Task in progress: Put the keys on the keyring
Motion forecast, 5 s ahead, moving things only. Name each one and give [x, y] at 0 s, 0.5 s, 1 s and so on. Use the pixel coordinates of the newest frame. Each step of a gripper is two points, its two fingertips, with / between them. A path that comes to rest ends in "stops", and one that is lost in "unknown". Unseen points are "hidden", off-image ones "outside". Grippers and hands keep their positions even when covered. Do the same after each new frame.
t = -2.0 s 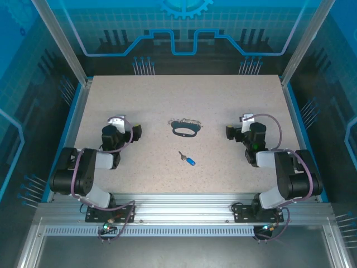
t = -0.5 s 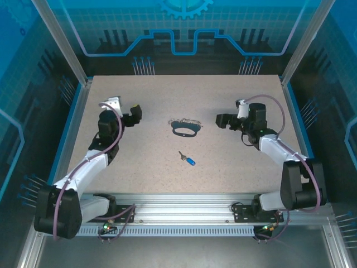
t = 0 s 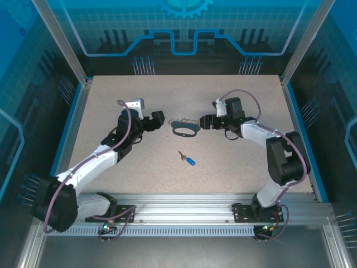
robot's left gripper: [144, 115]/[160, 113] [162, 123]/[178, 121] [163, 121]/[179, 119] [161, 119]/[177, 117] [160, 119]/[176, 117] stops
robot's right gripper: [201, 122]/[212, 121] [197, 122]/[207, 122] [193, 127]/[202, 126] [188, 134]/[197, 133] [196, 128]/[204, 126] [197, 132]/[203, 130] [196, 131]/[201, 129] [197, 129]/[200, 129] stops

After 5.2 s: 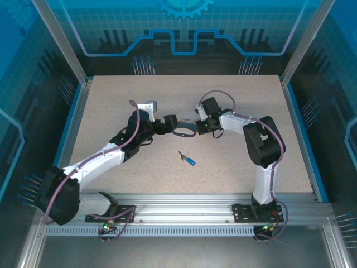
metal key holder with keyrings: [185, 127] [188, 128] [189, 129] [185, 117] [172, 115] [173, 132] [175, 145] [172, 123] [171, 115] [170, 106] [175, 108]
robot's left gripper: [158, 119]/[175, 117] [157, 114]/[173, 112] [157, 114]/[174, 112] [157, 109]/[171, 107] [153, 107]/[168, 105] [154, 107]/[168, 104] [156, 107]/[170, 104] [154, 107]/[167, 104] [150, 96]/[158, 94] [163, 89]/[165, 89] [179, 98]/[180, 98]
robot's right gripper: [200, 129]/[200, 129] [194, 118]/[195, 118] [190, 117]/[190, 117] [184, 102]/[185, 102] [169, 98]/[169, 98] [181, 131]/[182, 131] [181, 130]/[181, 129] [173, 108]/[174, 108] [176, 92]/[176, 92] stops

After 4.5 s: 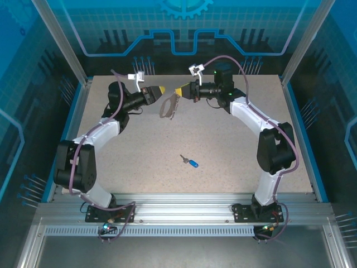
metal key holder with keyrings: [170, 106] [175, 108] [180, 110] [180, 111] [180, 110] [180, 110] [181, 110] [182, 109] stops
robot's left gripper: [163, 89]/[164, 89] [179, 98]/[180, 98] [169, 92]/[171, 93] [171, 94]/[173, 95] [174, 94]/[176, 94] [176, 95]/[177, 95] [177, 94]/[177, 94] [180, 96]/[180, 96] [181, 93]/[181, 93] stops
robot's right gripper: [176, 91]/[176, 91] [177, 92]/[177, 91] [179, 94]/[179, 94] [179, 96]/[179, 96] [178, 95]/[178, 95] [178, 95]/[178, 94] [178, 94]/[178, 94] [184, 94]/[187, 93] [192, 95]/[194, 93] [192, 96]/[193, 95] [186, 97]/[188, 94]

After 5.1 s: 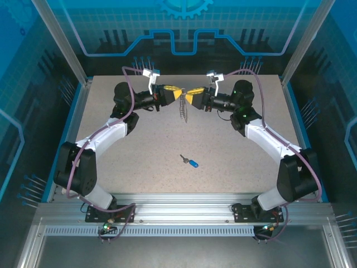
metal key holder with keyrings: [184, 107] [185, 108] [185, 109] [184, 110] [184, 111] [184, 111] [184, 112] [185, 114] [186, 116] [175, 124] [166, 138]
robot's left gripper: [181, 91]/[181, 91] [182, 92]/[182, 92] [182, 92]/[182, 92] [182, 92]/[183, 94] [183, 92]/[183, 93] [183, 94]/[184, 96] [183, 94]/[184, 96] [184, 95]/[184, 95] [185, 98]/[185, 98] [175, 109]/[175, 110] [163, 123]/[163, 124]
robot's right gripper: [186, 97]/[188, 94] [186, 94]/[187, 92] [187, 92]/[187, 92] [186, 93]/[186, 93] [186, 95]/[186, 95] [187, 95]/[187, 94] [187, 95]/[187, 94] [187, 94]/[187, 94] [188, 96]/[192, 91] [202, 108]/[214, 106] [196, 129]/[209, 129]

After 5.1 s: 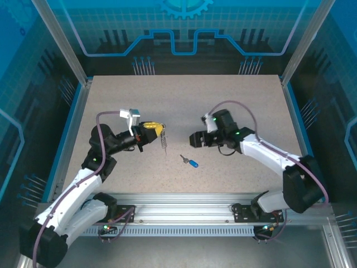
key with blue tag: [190, 161] [190, 161] [190, 161] [190, 159] [190, 159] [190, 159] [190, 159] [191, 155] [193, 152] stops
robot's right gripper: [191, 141]/[203, 139] [188, 160]/[200, 155] [187, 163]/[197, 158] [190, 156]/[196, 154] [188, 152]/[194, 150] [191, 164]/[196, 163] [190, 163]/[194, 163] [191, 157]/[195, 158] [197, 148]/[201, 149] [193, 147]/[197, 149] [193, 149]/[196, 150]

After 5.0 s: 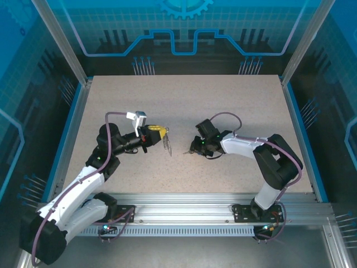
metal key holder with keyrings: [167, 142] [168, 143] [170, 143] [171, 142] [172, 141] [173, 141] [175, 139] [177, 137] [179, 136] [182, 134] [183, 135]
key with blue tag: [193, 152] [193, 152] [192, 151] [192, 150] [191, 141] [191, 133] [194, 129] [193, 127] [188, 126] [184, 124] [191, 124]
robot's left gripper: [165, 130]/[165, 130] [165, 130]/[166, 130] [166, 130]/[166, 130] [167, 128]/[167, 129] [169, 127]/[169, 127] [171, 127]/[171, 127] [173, 125]/[173, 125] [177, 122]/[177, 123] [182, 121]/[182, 121] [181, 120]/[181, 120] [180, 118]/[180, 119]
robot's right gripper: [193, 149]/[196, 150] [192, 149]/[196, 150] [192, 148]/[194, 149] [193, 147]/[193, 147] [195, 142]/[195, 142] [195, 131]/[196, 131] [198, 126]/[198, 126] [198, 122]/[198, 122] [193, 117]/[194, 116] [187, 119]/[187, 119] [195, 119]/[195, 119]

